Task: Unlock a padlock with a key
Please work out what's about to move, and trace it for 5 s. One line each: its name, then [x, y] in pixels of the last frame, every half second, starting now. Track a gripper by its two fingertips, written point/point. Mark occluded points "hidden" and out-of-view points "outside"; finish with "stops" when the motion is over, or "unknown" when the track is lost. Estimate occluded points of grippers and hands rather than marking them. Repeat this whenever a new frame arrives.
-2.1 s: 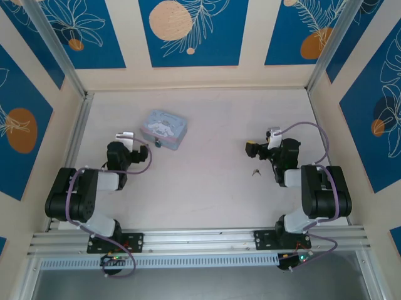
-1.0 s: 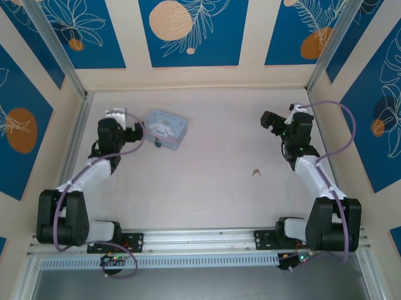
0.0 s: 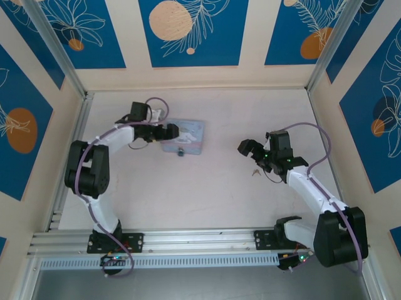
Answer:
light blue cartoon tin box: [183, 136] [199, 143] [199, 143] [196, 146] stops
small blue padlock: [180, 152] [205, 159] [205, 159] [199, 162] [192, 164] [193, 165] stops
robot's left gripper: [161, 135]/[178, 133] [163, 146]/[181, 141] [166, 140]/[183, 132] [169, 145]/[185, 136] [170, 149]/[186, 141] [173, 152]/[189, 143] [157, 155]/[173, 145] [156, 163]/[172, 152] [159, 164]/[175, 154] [162, 164]/[178, 154] [163, 163]/[179, 152]
robot's right gripper: [246, 147]/[262, 159] [236, 127]/[252, 139] [215, 126]/[230, 136] [208, 137]/[221, 148] [203, 142]/[217, 153] [207, 144]/[221, 155] [244, 141]/[257, 154] [256, 161]/[264, 171] [258, 165]/[264, 174] [259, 168]/[264, 176] [261, 170]/[261, 170]

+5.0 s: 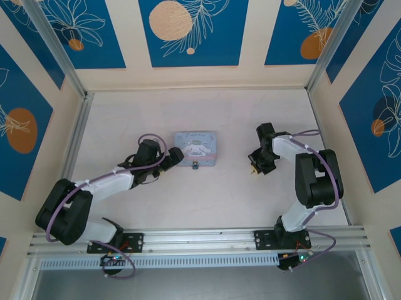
small keys on a ring: [254, 171] [241, 163] [224, 156] [214, 151] [211, 150] [210, 151] [210, 150] [211, 148] [217, 147] [221, 151] [222, 151]
robot's left gripper: [163, 163]/[179, 152] [165, 160]/[180, 150] [179, 155]/[190, 143] [189, 151]/[198, 147] [199, 145]/[204, 144] [203, 147]/[207, 146] [206, 147]/[208, 146] [208, 145]/[208, 145] [213, 136]/[213, 136] [218, 148]/[218, 148] [219, 147]/[219, 147]
robot's right gripper: [261, 170]/[261, 170] [248, 160]/[248, 160] [229, 156]/[229, 157] [220, 144]/[220, 144] [216, 145]/[216, 145] [215, 146]/[215, 146] [215, 145]/[215, 145] [217, 140]/[220, 150] [242, 134]/[247, 143] [232, 134]/[236, 137] [226, 136]/[229, 138]

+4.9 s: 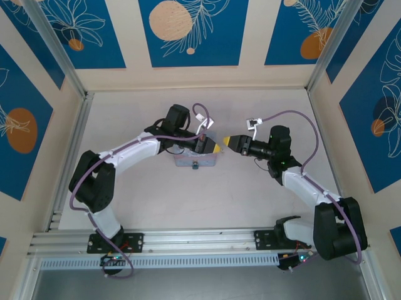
small keys on a ring: [222, 151] [221, 151] [221, 151] [220, 152] [216, 152] [207, 148] [205, 145] [204, 143] [204, 141] [206, 141] [200, 142]
robot's left gripper: [219, 147]/[219, 147] [219, 146]/[219, 146] [219, 145]/[219, 145] [207, 138]/[215, 137] [194, 138]/[201, 132] [197, 136]/[200, 131] [197, 136]/[198, 135] [197, 136]/[197, 136] [203, 130]/[203, 130] [201, 130]/[201, 130] [194, 131]/[194, 131]
robot's right gripper: [226, 136]/[229, 137] [223, 142]/[226, 143] [224, 142]/[224, 142] [228, 148]/[228, 148] [222, 144]/[222, 144] [211, 141]/[211, 141] [209, 140]/[209, 140] [210, 136]/[213, 143] [217, 135]/[221, 138] [211, 134]/[213, 137] [205, 134]/[207, 138]

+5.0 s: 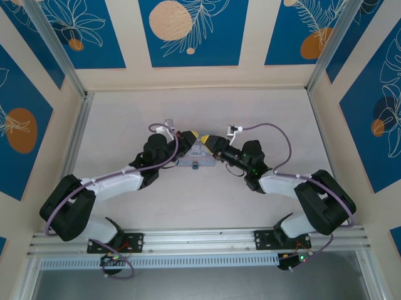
robot's left gripper: [194, 131]/[194, 131] [192, 130]/[192, 130] [189, 129]/[189, 129] [189, 130]/[189, 130] stops
robot's right gripper: [205, 134]/[207, 138] [201, 129]/[202, 133] [198, 133]/[199, 136] [198, 134]/[199, 136] [199, 134]/[199, 136] [197, 133]/[197, 135] [198, 134]/[198, 134] [197, 135]/[197, 137] [196, 136]/[197, 138] [196, 137]/[196, 137] [198, 137]/[200, 142]

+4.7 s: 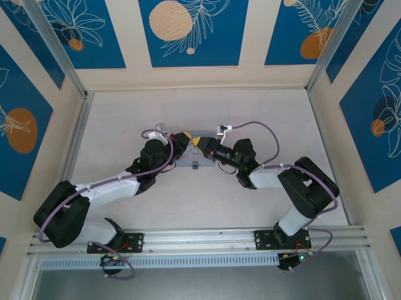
small keys on a ring: [193, 143] [192, 141] [191, 140] [191, 141] [190, 142] [191, 142] [197, 143] [203, 144] [207, 145] stops
robot's left gripper: [186, 132]/[186, 132] [185, 131]/[185, 131] [184, 130]/[184, 130] [184, 129]/[184, 129] [184, 130]/[184, 130] [184, 130]/[184, 130] [184, 130]/[184, 130] [179, 136]/[183, 128] [161, 149]/[177, 142] [166, 173]/[185, 172] [181, 168]/[196, 171]
robot's right gripper: [196, 136]/[196, 137] [200, 135]/[203, 140] [196, 128]/[198, 131] [192, 133]/[193, 136] [193, 133]/[193, 134] [193, 134]/[193, 135] [194, 135]/[194, 135] [197, 136]/[197, 136] [216, 139]/[216, 139] [217, 143]/[217, 143] [213, 140]/[214, 141]

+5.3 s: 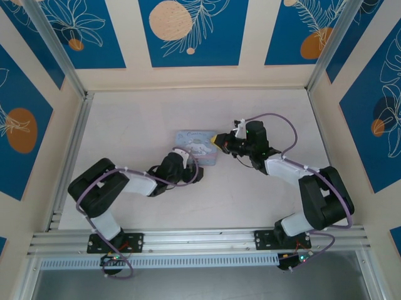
light blue cartoon tin box: [196, 148] [199, 144] [202, 142] [203, 142] [204, 142] [204, 142] [204, 142] [204, 142] [206, 143] [207, 144] [212, 146]
small keys on a ring: [211, 141] [214, 142] [215, 139] [216, 140] [216, 140] [217, 139] [218, 140] [218, 140] [221, 153] [223, 167] [222, 171]
robot's left gripper: [188, 163]/[201, 166] [197, 160]/[209, 162] [203, 157]/[213, 156] [205, 158]/[215, 156] [206, 157]/[215, 154] [210, 160]/[217, 157] [208, 159]/[213, 155] [208, 158]/[211, 155] [209, 158]/[209, 157] stops
robot's right gripper: [215, 138]/[216, 138] [219, 139]/[219, 139] [220, 136]/[220, 136] [221, 136]/[221, 136] [221, 136]/[221, 136] [223, 135]/[223, 135] [223, 135]/[223, 135] [223, 136]/[223, 136] [226, 139]/[226, 139] [228, 162]/[228, 162] [226, 167]/[226, 167]

